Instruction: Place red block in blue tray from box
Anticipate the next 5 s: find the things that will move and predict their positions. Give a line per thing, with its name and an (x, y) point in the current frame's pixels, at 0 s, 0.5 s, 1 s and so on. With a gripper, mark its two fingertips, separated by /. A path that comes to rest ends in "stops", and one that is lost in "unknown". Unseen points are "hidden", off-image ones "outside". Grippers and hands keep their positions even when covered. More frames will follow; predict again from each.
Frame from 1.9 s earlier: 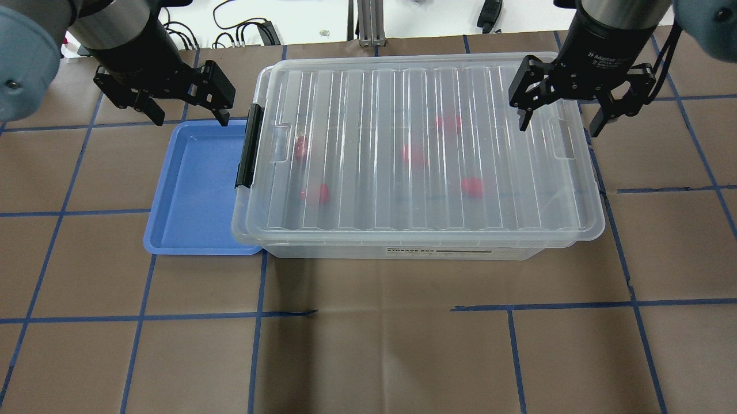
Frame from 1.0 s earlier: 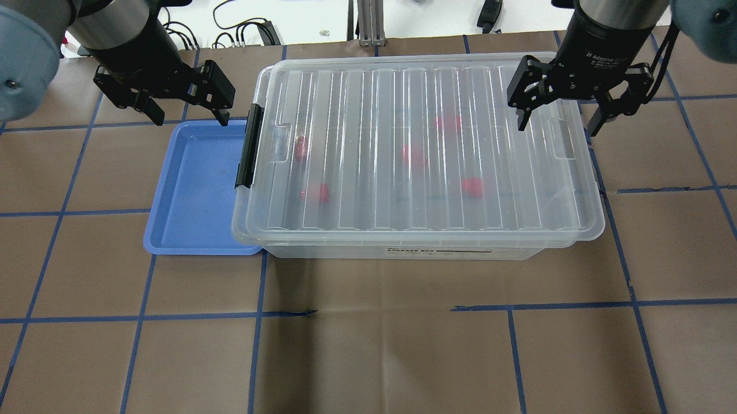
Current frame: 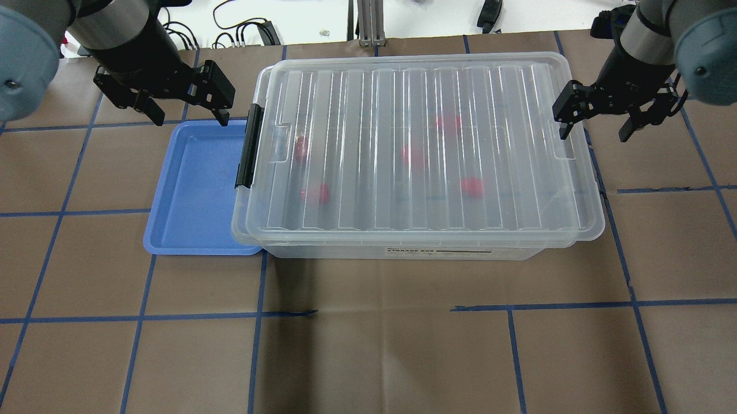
clear plastic box lid: (423, 146) (423, 146) (427, 146) (432, 146) (457, 146) (490, 147) (523, 143) (544, 142) stops
robot's left gripper: (165, 121)/(224, 121) (166, 122)/(225, 122) (169, 128)/(227, 128) (170, 128)/(228, 127) (168, 126)/(226, 125) (169, 125)/(227, 125) (178, 129)/(235, 133) (187, 135)/(235, 153) (204, 135)/(235, 168) (219, 134)/(229, 178) (242, 136)/(243, 179)
robot's right gripper: (564, 136)/(619, 139) (576, 155)/(629, 156) (575, 164)/(627, 164) (586, 167)/(638, 165) (617, 165)/(669, 161) (653, 168)/(705, 161) (687, 161)/outside (714, 154)/outside (736, 137)/outside (719, 99)/outside (618, 88)/(686, 92)

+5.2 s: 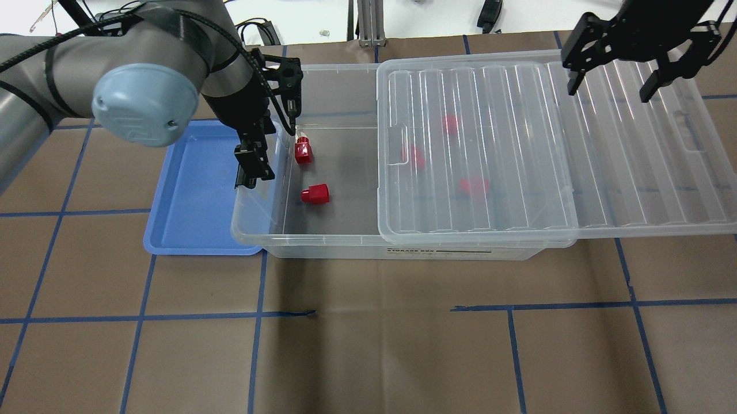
red block: (316, 194) (316, 194) (316, 194) (316, 194) (316, 194) (311, 169) (291, 141) (224, 136) (199, 160) (201, 180) (208, 190)
robot's left gripper: (268, 134)/(267, 176) (302, 140)/(300, 178) (313, 157)/(311, 191) (317, 176)/(315, 208) (318, 187)/(317, 208) (314, 165)/(314, 179) (292, 136)/(292, 151) (227, 131)/(226, 145) (199, 156)/(196, 170) (207, 182)/(204, 195) (213, 189)/(210, 202)
robot's right gripper: (575, 92)/(642, 99) (532, 118)/(597, 125) (529, 120)/(593, 126) (529, 118)/(594, 124) (530, 117)/(594, 123) (530, 117)/(595, 123) (558, 113)/(623, 117) (660, 112)/(724, 114) outside outside (736, 160)/outside

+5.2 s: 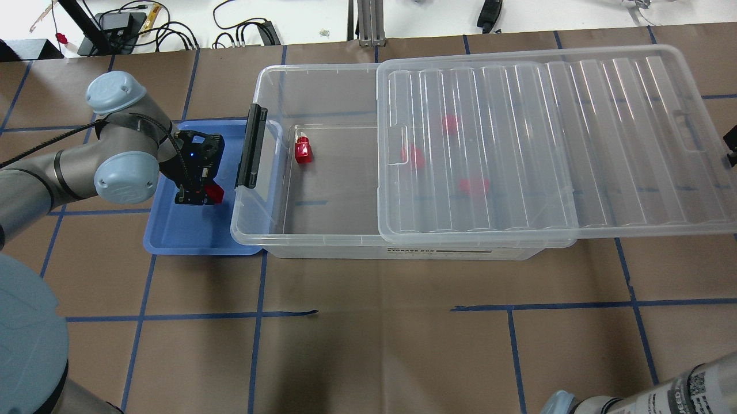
clear plastic box lid: (547, 141) (529, 143) (511, 144) (490, 144) (470, 146) (451, 146) (433, 145) (419, 145) stops
robot's left gripper: (214, 189)/(211, 202) (208, 163)/(199, 199) (192, 135)/(184, 174) (205, 112)/(215, 153) (191, 113)/(224, 144) (173, 118)/(225, 131) (176, 130)/(235, 123) (177, 135)/(237, 124) (174, 137)/(234, 128) stops
robot's right gripper: (728, 165)/outside (711, 167)/outside (689, 166)/outside (668, 170)/(716, 174) (648, 171)/(696, 175) (628, 168)/(675, 173) (599, 164)/(647, 168) (600, 154)/(649, 158) (601, 130)/(657, 132) (539, 132)/(599, 136) (520, 128)/(583, 131)

